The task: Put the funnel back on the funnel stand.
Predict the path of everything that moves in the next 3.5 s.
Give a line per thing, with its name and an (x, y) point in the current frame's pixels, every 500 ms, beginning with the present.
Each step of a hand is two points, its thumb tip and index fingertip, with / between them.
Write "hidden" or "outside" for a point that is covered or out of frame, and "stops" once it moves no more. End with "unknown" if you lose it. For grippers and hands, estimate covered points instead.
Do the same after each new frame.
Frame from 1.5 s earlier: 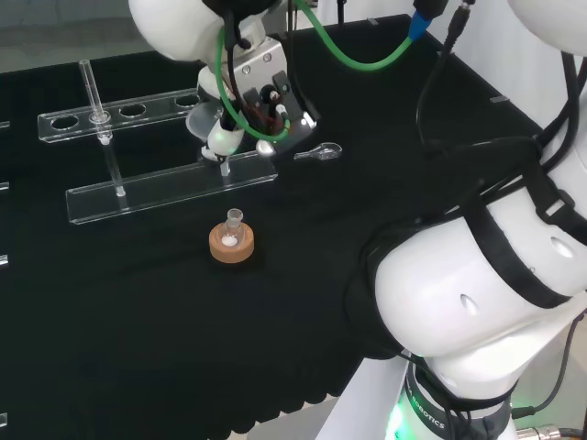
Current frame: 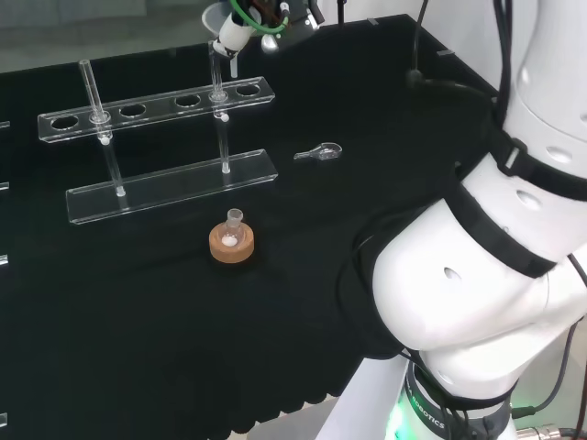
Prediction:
translucent plastic funnel: (227, 31) (249, 30) (244, 41) (247, 50) (246, 63) (247, 70) (248, 77) (249, 84)
robot hand: (218, 51)/(240, 27) (239, 51)/(261, 27) (234, 62)/(257, 38) (237, 71)/(259, 46) (238, 85)/(259, 59) (242, 88)/(262, 62) (235, 84)/(267, 59) (227, 81)/(272, 56)

